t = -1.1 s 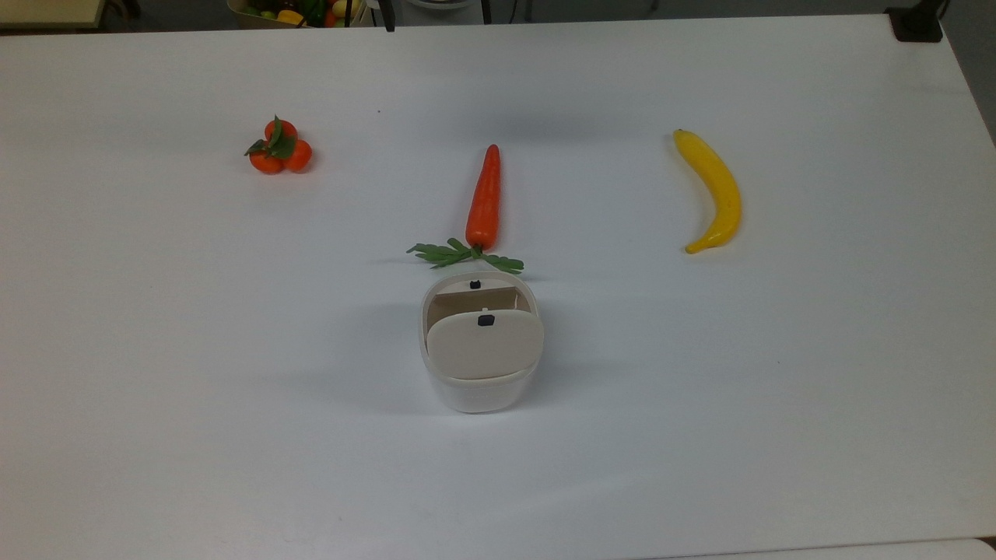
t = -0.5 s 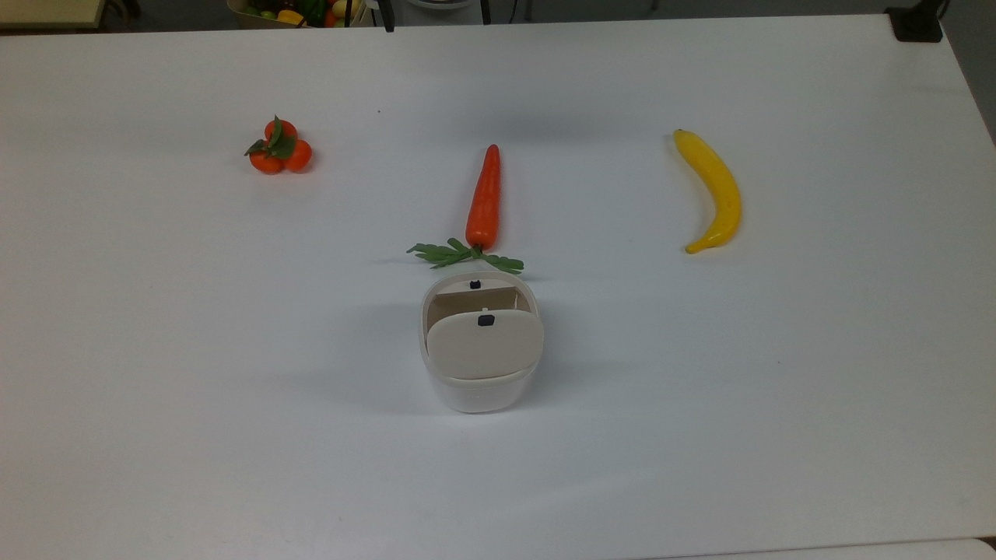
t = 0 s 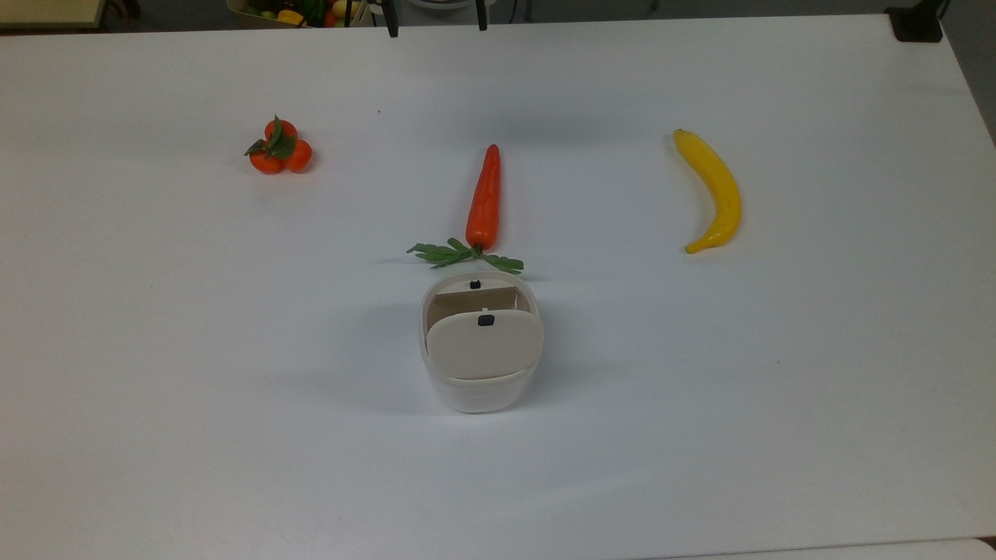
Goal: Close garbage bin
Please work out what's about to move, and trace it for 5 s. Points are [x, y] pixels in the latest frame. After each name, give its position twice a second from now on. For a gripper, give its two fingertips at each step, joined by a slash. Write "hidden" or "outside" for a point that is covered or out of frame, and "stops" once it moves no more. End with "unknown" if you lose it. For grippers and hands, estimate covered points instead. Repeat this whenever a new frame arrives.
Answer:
gripper: [399, 34]/[480, 28] [436, 44]/[446, 43] [445, 59]/[446, 59] [457, 97]/[458, 97] [456, 163]/[457, 163] [459, 261]/[460, 261] [476, 316]/[477, 317] [479, 343]/[480, 343] [479, 340]/[480, 340] [471, 319]/[472, 319] [471, 307]/[472, 307]

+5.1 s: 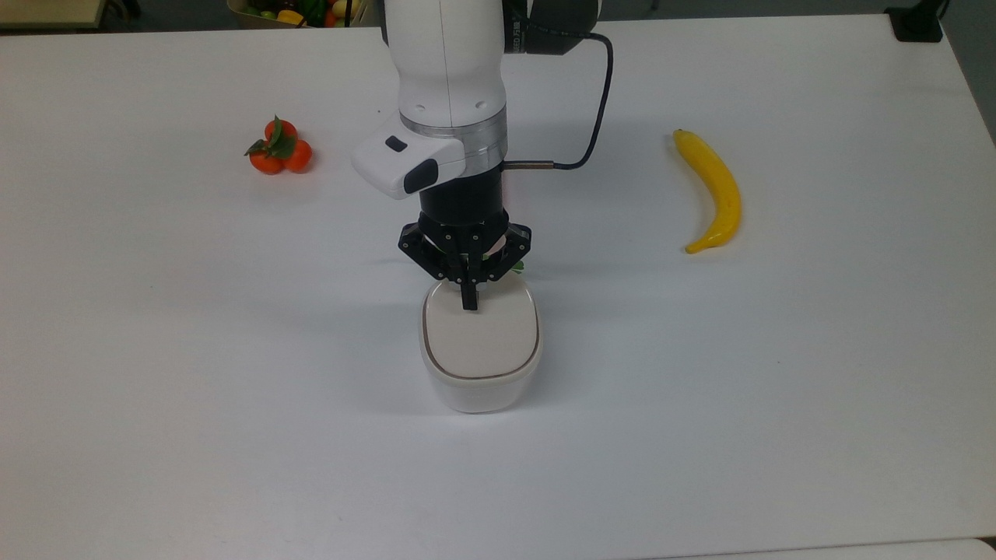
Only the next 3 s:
gripper: [472, 306]/[473, 306] [481, 297]/[481, 297] [489, 294]/[489, 294] [491, 294]/[492, 294] [488, 288]/[489, 288] [470, 205]/[478, 205] [409, 78]/[479, 76]

